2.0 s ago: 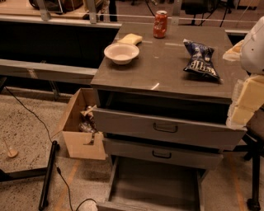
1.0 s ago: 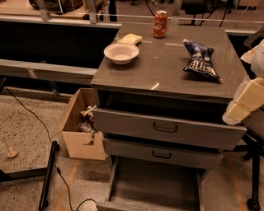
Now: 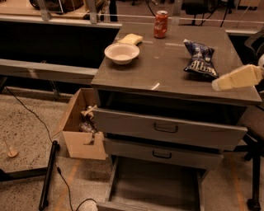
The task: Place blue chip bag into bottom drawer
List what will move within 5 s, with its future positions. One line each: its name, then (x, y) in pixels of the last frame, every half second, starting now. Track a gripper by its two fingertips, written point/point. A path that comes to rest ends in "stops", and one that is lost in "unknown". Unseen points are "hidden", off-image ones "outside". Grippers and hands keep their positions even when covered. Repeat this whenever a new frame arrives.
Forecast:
blue chip bag: (201, 60) (201, 60) (201, 60) (201, 60) (201, 60) (201, 60) (203, 58) (202, 60) (203, 65) (207, 83) (211, 102)
robot gripper: (214, 86)/(219, 80) (214, 79)/(219, 75) (207, 73)/(213, 70) (189, 65)/(196, 61) (181, 62)/(188, 58) (181, 63)/(188, 57) (186, 66)/(193, 59) (192, 68)/(198, 62) (205, 73)/(207, 68) (211, 92)/(213, 86) (218, 110)/(220, 104)

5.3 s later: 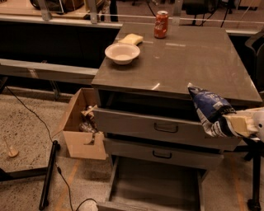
blue chip bag: (214, 114) (206, 128) (186, 162) (170, 180) (160, 185) (158, 184) (160, 179) (161, 176) (161, 181) (160, 182) (160, 184)
robot gripper: (222, 122)/(225, 117) (214, 135)/(217, 130) (193, 169)/(197, 165) (177, 187)/(180, 182) (165, 192)/(169, 188) (163, 190)/(166, 186) (165, 185)/(168, 182) (166, 181)/(169, 178) (166, 183)/(169, 180) (165, 184)/(168, 181) (164, 185)/(167, 183)

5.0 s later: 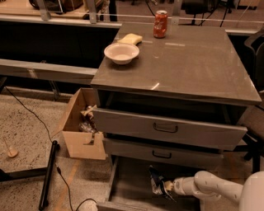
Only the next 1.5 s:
blue chip bag: (160, 184) (158, 190) (156, 195) (156, 195)
robot gripper: (164, 185)/(167, 183) (160, 187)/(164, 182) (156, 185)/(161, 183) (176, 186)/(180, 184)

